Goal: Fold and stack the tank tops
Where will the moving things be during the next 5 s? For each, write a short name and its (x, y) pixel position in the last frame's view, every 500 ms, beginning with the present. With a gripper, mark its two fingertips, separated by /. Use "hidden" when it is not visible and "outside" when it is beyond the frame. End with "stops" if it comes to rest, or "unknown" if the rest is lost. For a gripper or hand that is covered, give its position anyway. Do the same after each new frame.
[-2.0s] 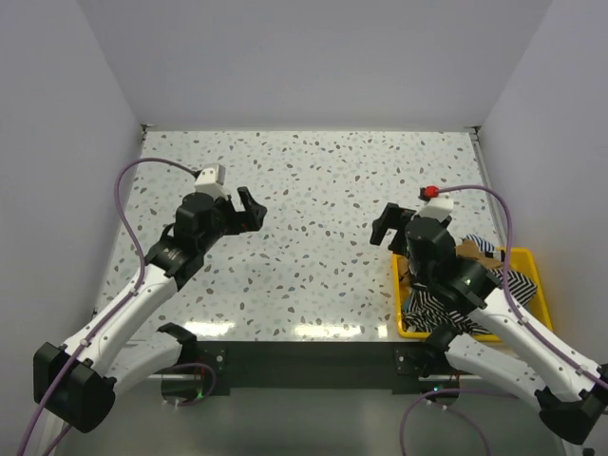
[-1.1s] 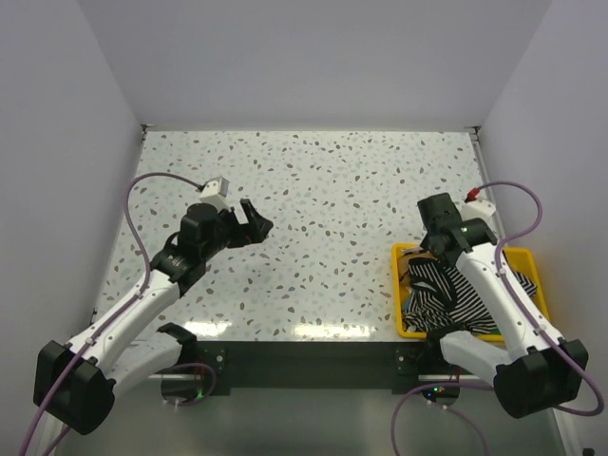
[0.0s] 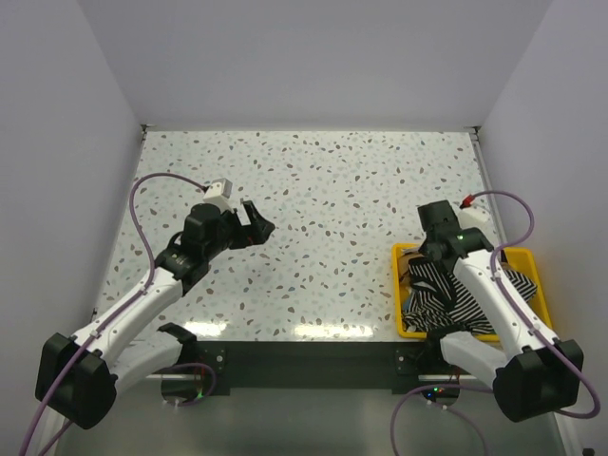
black-and-white striped tank top: (463, 298) (463, 298) (459, 290) (389, 222) (314, 202) (317, 200) (318, 199) (318, 199) (318, 199) (312, 209) (300, 201)
robot's left gripper: (246, 229)/(273, 226) (246, 229)/(273, 226) (246, 228)/(273, 225) (243, 212)/(270, 210) (237, 204)/(263, 201) (251, 225)/(268, 221) (264, 239)/(274, 236) (268, 240)/(278, 237) (268, 241)/(278, 238) (278, 223)/(290, 218) (265, 185)/(267, 184)
robot's right gripper: (435, 253)/(454, 264) (435, 263)/(444, 268) (439, 236)/(439, 236) (360, 147)/(360, 147) (299, 120)/(299, 120) (353, 117)/(376, 127) (340, 248)/(355, 244) (335, 265)/(348, 258) (335, 250)/(335, 250) (308, 187)/(308, 187) (352, 179)/(352, 179)

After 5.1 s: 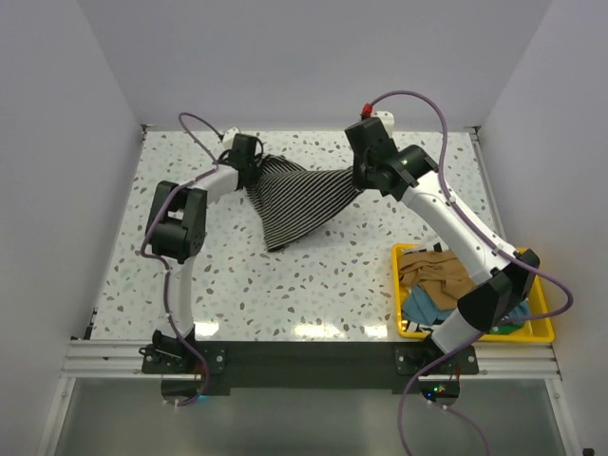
black-and-white striped tank top: (296, 198) (305, 198) (306, 199) (306, 199) (305, 199) (304, 193) (301, 183) (291, 191) (279, 129) (294, 155) (315, 200)
robot's left gripper: (252, 176)/(252, 175) (244, 151)/(256, 147) (256, 224)/(266, 220) (263, 234)/(271, 230) (268, 238)/(275, 234) (256, 220)/(256, 220) (187, 109)/(187, 109) (192, 79)/(192, 79) (200, 26)/(200, 26) (219, 177)/(219, 177) (219, 225)/(229, 219)
robot's right gripper: (364, 177)/(364, 177) (390, 204)/(390, 204) (394, 209)/(394, 209) (392, 209)/(392, 209) (393, 209)/(393, 209) (382, 206)/(382, 206) (395, 113)/(395, 113) (389, 90)/(389, 90) (352, 68)/(352, 68) (359, 211)/(362, 214) (362, 229)/(382, 241)

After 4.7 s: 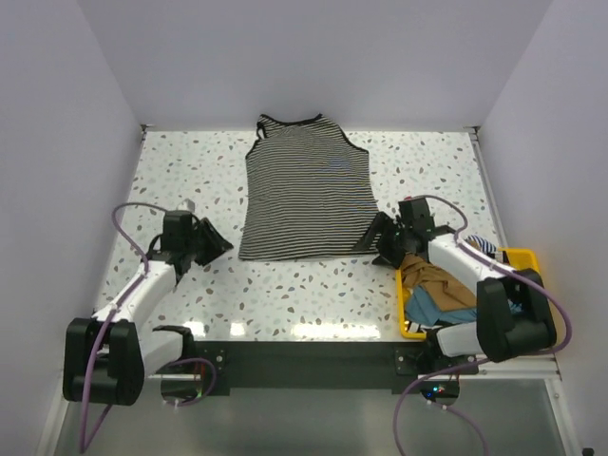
black-and-white striped tank top: (307, 193) (319, 203) (325, 209) (325, 209) (325, 209) (325, 209) (324, 209) (319, 211) (299, 214) (291, 216) (296, 216)
robot's left gripper: (223, 249)/(231, 243) (230, 216)/(240, 210) (243, 194)/(253, 188) (248, 186)/(254, 182) (248, 189)/(253, 186) (245, 193)/(254, 187) (246, 195)/(253, 191) (244, 192)/(244, 192) (211, 192)/(211, 192) (225, 176)/(225, 176) (256, 176)/(256, 176)
robot's right gripper: (355, 247)/(372, 260) (340, 226)/(357, 231) (281, 266)/(291, 263) (272, 283)/(281, 278) (276, 286)/(282, 283) (280, 286)/(280, 286) (276, 281)/(276, 281) (271, 286)/(271, 286) (235, 289)/(235, 289) (259, 277)/(259, 277) (281, 277)/(281, 277)

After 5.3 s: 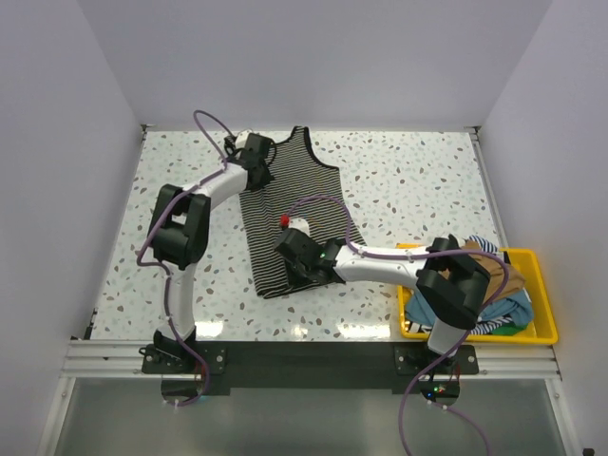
robot's left gripper: (263, 182)/(263, 182) (269, 182)/(269, 182) (272, 182)/(275, 181) (272, 183)/(281, 181) (271, 179)/(274, 178) (270, 194)/(270, 194) (267, 191)/(273, 190) (270, 175)/(282, 173) (320, 237)/(332, 239) (330, 264)/(341, 268) (344, 281)/(354, 286)
robot's right gripper: (290, 278)/(290, 278) (297, 282)/(297, 282) (299, 282)/(299, 282) (299, 281)/(304, 280) (285, 276)/(288, 275) (272, 288)/(274, 287) (239, 302)/(247, 298) (299, 203)/(310, 203) (344, 176)/(351, 178) (340, 181)/(347, 183) (341, 184)/(344, 184)

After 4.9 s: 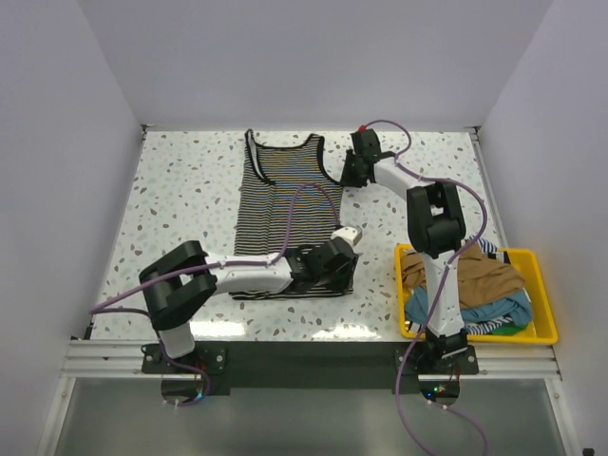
black-and-white striped tank top: (291, 222) (291, 222) (291, 223) (299, 231) (299, 234) (290, 233) stops
robot's left gripper: (341, 279)/(352, 284) (349, 288)/(359, 294) (351, 290)/(351, 290) (347, 307)/(347, 307) (329, 304)/(329, 304) (294, 300)/(294, 300) (277, 302)/(277, 302) (273, 304)/(273, 304) (263, 277)/(278, 276) (239, 249)/(250, 246) (243, 272)/(255, 269)
robot's right gripper: (341, 183)/(344, 184) (342, 183)/(343, 184) (344, 185)/(344, 185) (361, 200)/(361, 200) (362, 198)/(362, 198) (321, 179)/(321, 179) (304, 184)/(304, 184) (302, 189)/(302, 189) (296, 187)/(307, 188) (309, 230)/(311, 230) (306, 243)/(311, 242)

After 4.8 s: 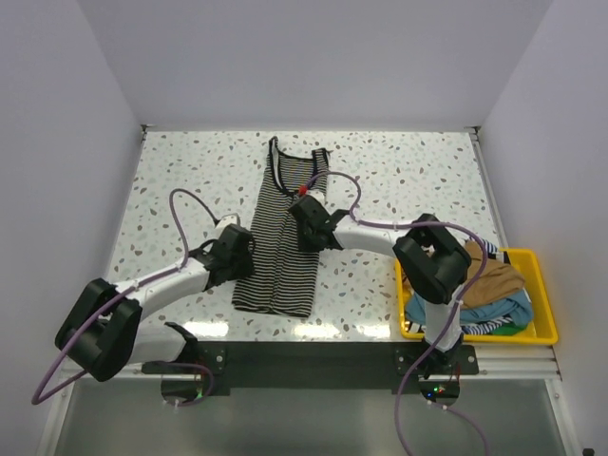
black-and-white striped tank top: (286, 232) (297, 232) (308, 232) (309, 232) (309, 232) (307, 239) (304, 243) (302, 228) (303, 213) stops
robot's left gripper: (238, 271)/(251, 268) (259, 279)/(271, 276) (259, 294)/(274, 291) (271, 305)/(284, 302) (273, 306)/(278, 304) (276, 311)/(276, 311) (267, 323)/(267, 323) (270, 264)/(270, 264) (277, 208)/(277, 208) (263, 194)/(277, 188) (282, 230)/(287, 228)
robot's right gripper: (302, 246)/(307, 246) (318, 232)/(324, 232) (334, 256)/(351, 256) (348, 291)/(365, 292) (346, 302)/(354, 302) (346, 309)/(346, 309) (338, 313)/(338, 313) (334, 265)/(334, 265) (336, 211)/(336, 211) (328, 193)/(344, 196) (318, 231)/(324, 231)

